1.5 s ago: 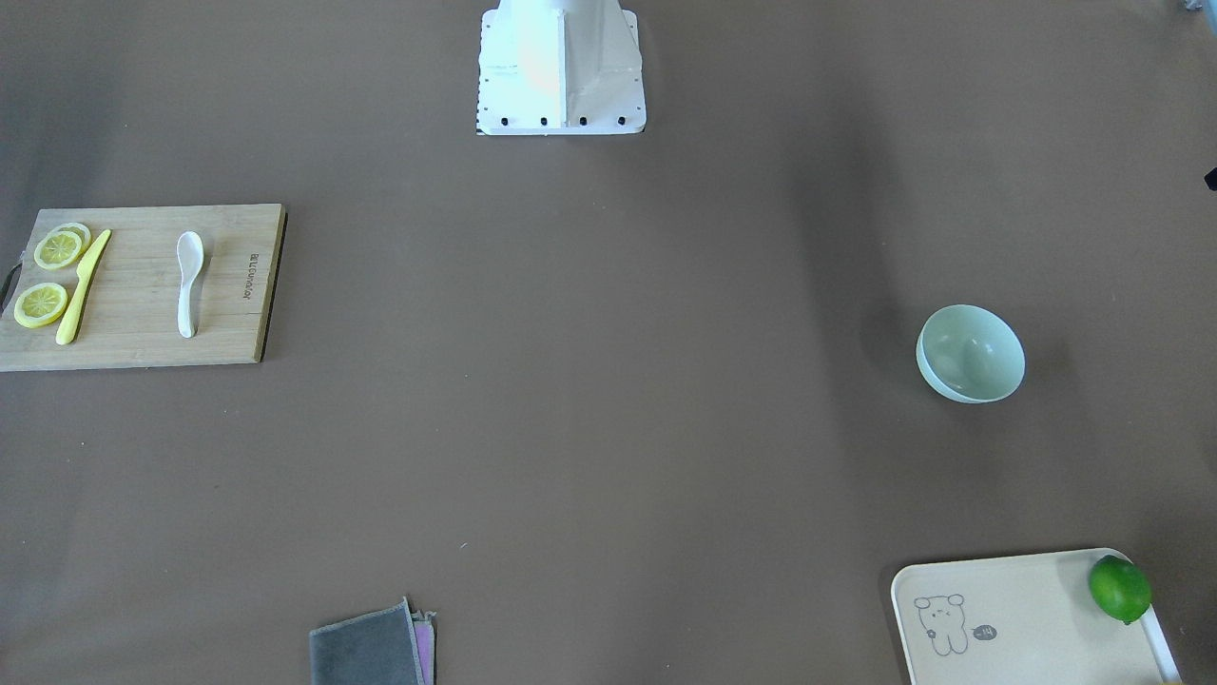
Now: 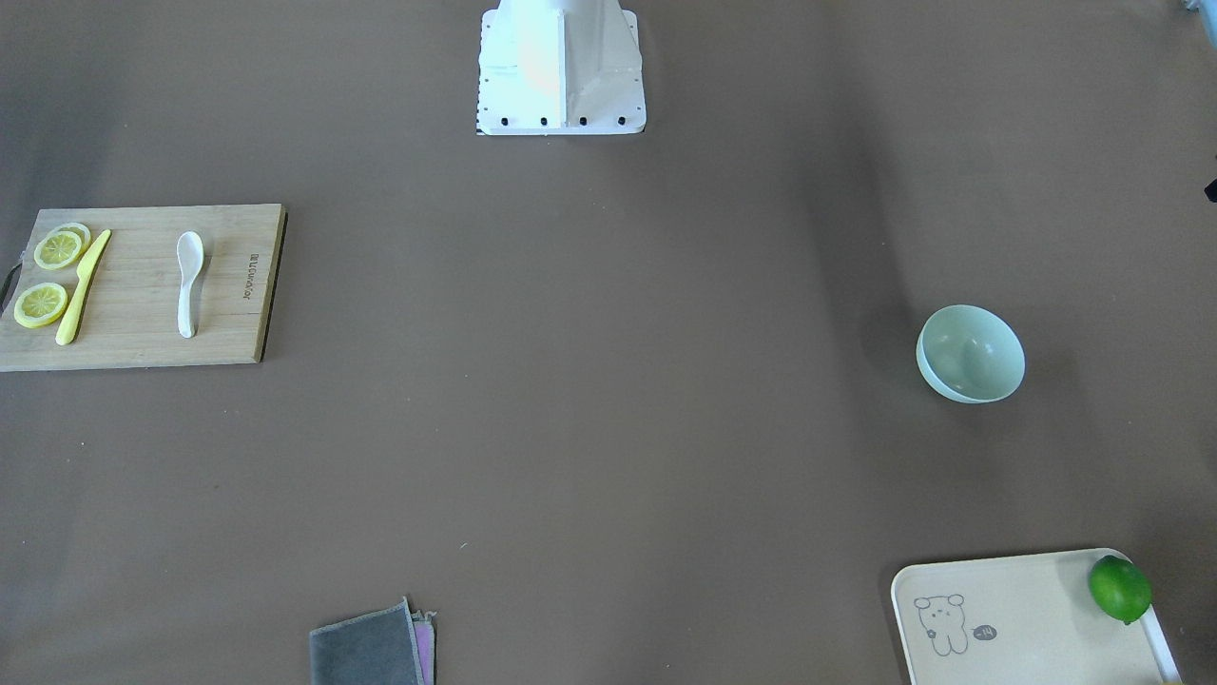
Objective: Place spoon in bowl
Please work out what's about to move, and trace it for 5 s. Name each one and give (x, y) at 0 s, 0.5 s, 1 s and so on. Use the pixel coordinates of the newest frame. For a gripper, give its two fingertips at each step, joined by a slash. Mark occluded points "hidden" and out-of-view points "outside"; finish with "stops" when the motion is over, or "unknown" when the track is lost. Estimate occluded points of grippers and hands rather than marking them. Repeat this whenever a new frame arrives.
light green bowl: (970, 354) (970, 354) (970, 354) (970, 354) (970, 354) (970, 354) (970, 354) (970, 354) (970, 354) (970, 354) (911, 346)
robot's left gripper: outside/(1210, 196) outside/(1211, 199) outside/(1210, 202) outside/(1209, 203) outside/(1208, 206) outside/(1185, 220) (1167, 283)/(1103, 272) (1094, 330)/(1035, 321) (1060, 359)/(1006, 351) (1030, 358)/(986, 350) (995, 357)/(992, 357)
robot's right gripper: outside outside outside outside outside outside outside (10, 265)/outside (49, 272)/outside (57, 274)/outside (64, 276)/outside

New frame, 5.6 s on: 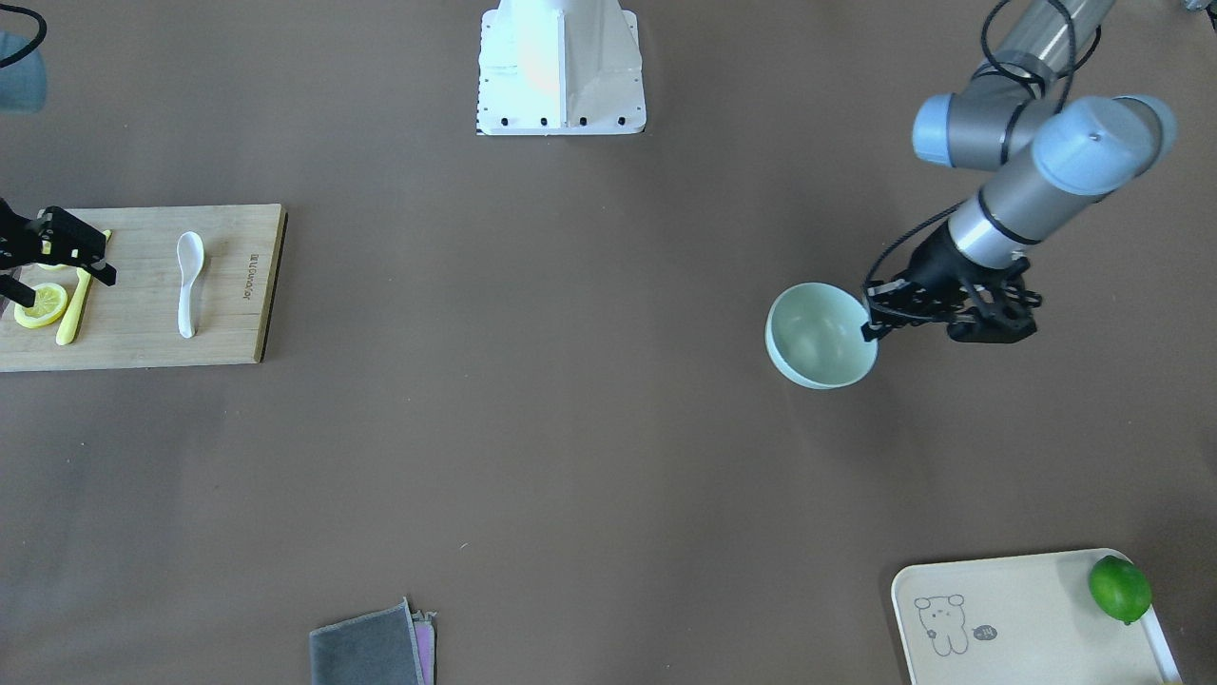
light green bowl: (821, 335) (695, 306) (579, 279) (563, 271) (547, 263) stops
white spoon: (188, 280) (188, 280) (188, 280) (188, 280) (188, 280) (208, 282) (228, 285) (249, 287) (357, 280) (472, 272) (513, 274)
robot's left gripper: (866, 337)/(864, 337) (693, 311)/(690, 311) (626, 277)/(624, 277) (601, 265)/(599, 265) (593, 262)/(591, 262) (589, 260)/(587, 260) (589, 259)/(582, 259) (646, 244)/(585, 239) (769, 249)/(703, 240) (854, 276)/(787, 264) (857, 296)/(791, 285)
robot's right gripper: (112, 280)/(37, 300) (182, 272)/(109, 289) (202, 270)/(134, 282) (217, 270)/(156, 278) (220, 283)/(164, 290) (217, 291)/(166, 296) (202, 296)/(184, 297) (251, 301)/(238, 303) (406, 293)/(394, 292) (496, 278)/(485, 276) (517, 281)/(505, 277)

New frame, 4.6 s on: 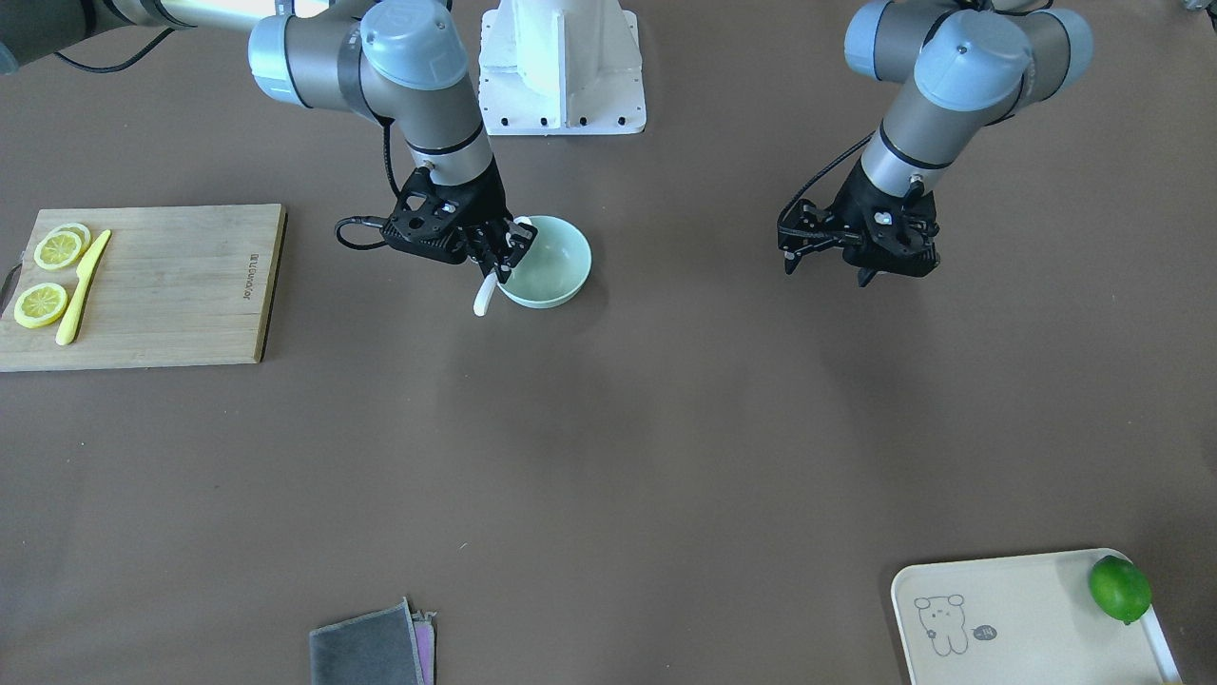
white spoon: (500, 270) (518, 275) (529, 278) stops
robot's left gripper: (857, 282)/(789, 270) (859, 299)/(793, 288) (920, 318)/(851, 305) (1102, 320)/(1024, 305) outside/(1185, 258) outside outside outside stops
robot's right gripper: (505, 280)/(494, 277) (523, 283)/(499, 276) (505, 276)/(443, 261) (277, 272)/(199, 266) (3, 272)/outside outside outside outside outside outside outside

